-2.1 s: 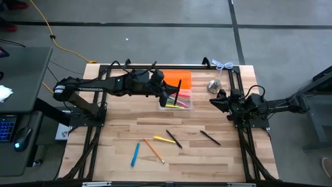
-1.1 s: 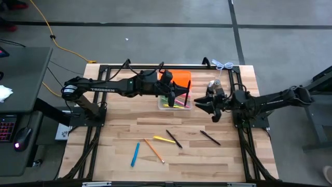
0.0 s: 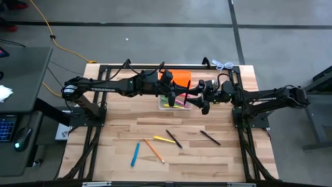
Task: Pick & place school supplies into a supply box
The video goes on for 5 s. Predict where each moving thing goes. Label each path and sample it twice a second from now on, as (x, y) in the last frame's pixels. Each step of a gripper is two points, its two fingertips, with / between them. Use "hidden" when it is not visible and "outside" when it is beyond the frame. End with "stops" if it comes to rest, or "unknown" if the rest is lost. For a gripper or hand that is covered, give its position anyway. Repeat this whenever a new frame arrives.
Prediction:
black pen: (187, 92) (190, 95) (190, 95) (190, 95) (190, 94) (190, 90) (190, 86) (190, 84) (185, 87) (178, 90) (172, 91)
robot's left gripper: (188, 90)/(188, 90) (191, 93)/(191, 93) (191, 92)/(191, 93) (191, 92)/(191, 93) (190, 89)/(190, 91) (183, 83)/(184, 85) (165, 81)/(167, 84) (158, 85)/(160, 88) (151, 92)/(153, 95) (147, 100)/(149, 102) (144, 105)/(146, 108)
robot's right gripper: (185, 98)/(184, 92) (185, 97)/(184, 91) (185, 96)/(185, 93) (185, 94)/(185, 94) (185, 94)/(185, 93) (185, 90)/(185, 90) (185, 87)/(185, 87) (185, 84)/(185, 84) (184, 86)/(184, 86) (175, 91)/(175, 90) (168, 92)/(169, 91)

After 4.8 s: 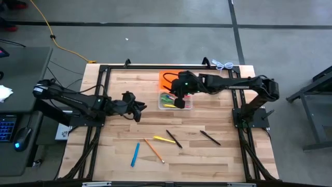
black pen: (172, 91) (171, 91) (171, 93) (171, 97) (173, 98) (175, 100) (176, 101) stops
robot's left gripper: (145, 103)/(147, 106) (141, 106)/(143, 108) (136, 107)/(137, 110) (132, 107)/(132, 110) (130, 108)/(130, 111) stops
robot's right gripper: (170, 92)/(170, 91) (169, 92)/(169, 92) (168, 95)/(168, 94) (168, 99)/(169, 99) (172, 101)/(172, 100) (176, 102)/(176, 101) stops

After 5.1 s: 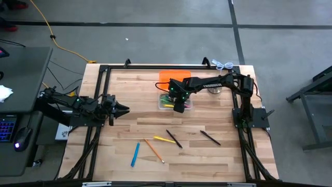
robot's right gripper: (176, 104)/(177, 102) (176, 102)/(177, 99) (183, 104)/(184, 101) (192, 118)/(193, 115) (202, 131)/(202, 128) (208, 132)/(209, 128) (210, 134)/(211, 131) (209, 140)/(210, 137) stops

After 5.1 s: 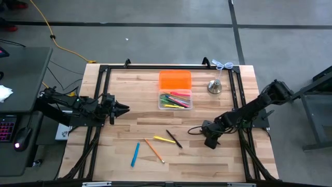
black pen: (210, 138) (210, 138) (210, 138) (209, 136) (209, 135) (204, 129) (194, 119) (181, 107) (169, 100) (168, 104) (169, 110)
robot's right gripper: (209, 139)/(210, 138) (209, 137)/(210, 137) (210, 135)/(211, 135) (210, 134)/(210, 134) (210, 133)/(210, 133) (205, 130)/(205, 130) (193, 120)/(193, 120) (182, 108)/(182, 107) (169, 100)/(169, 99) (162, 103)/(162, 103) (167, 109)/(167, 109)

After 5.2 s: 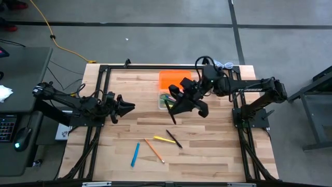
black pen: (170, 112) (171, 113) (172, 114) (164, 109) (164, 96) (158, 91) (156, 94) (155, 96) stops
robot's left gripper: (135, 105)/(134, 108) (135, 105)/(135, 108) (135, 105)/(135, 108) (134, 103)/(134, 106) (131, 98)/(130, 101) (136, 95)/(135, 98) (147, 96)/(147, 100) (151, 97)/(152, 102) (153, 94)/(154, 98) stops
robot's right gripper: (171, 112)/(171, 112) (188, 119)/(188, 119) (187, 120)/(187, 120) (165, 110)/(165, 110) (163, 96)/(163, 96) (159, 93)/(159, 92) (157, 96)/(157, 95) (155, 101)/(155, 101) (155, 101)/(155, 101) (155, 98)/(155, 98) (156, 97)/(156, 97)

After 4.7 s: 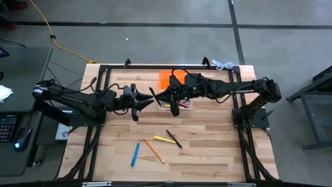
black pen: (155, 97) (155, 97) (156, 98) (156, 98) (156, 99) (156, 98) (152, 95) (152, 94) (152, 94) (154, 93) (160, 90)
robot's left gripper: (153, 97)/(154, 101) (154, 96)/(155, 100) (157, 95)/(158, 99) (158, 96)/(158, 97) (158, 96)/(158, 97) (157, 96)/(158, 97) (154, 93)/(154, 94) (151, 90)/(152, 91) (152, 89)/(152, 90) (155, 91)/(156, 92) (161, 89)/(162, 90)
robot's right gripper: (156, 98)/(156, 97) (156, 98)/(156, 97) (156, 99)/(156, 98) (156, 100)/(156, 100) (156, 101)/(156, 100) (158, 100)/(158, 99) (161, 102)/(161, 102) (182, 105)/(182, 104) (191, 101)/(191, 100) (198, 93)/(199, 92) (204, 94)/(204, 94)

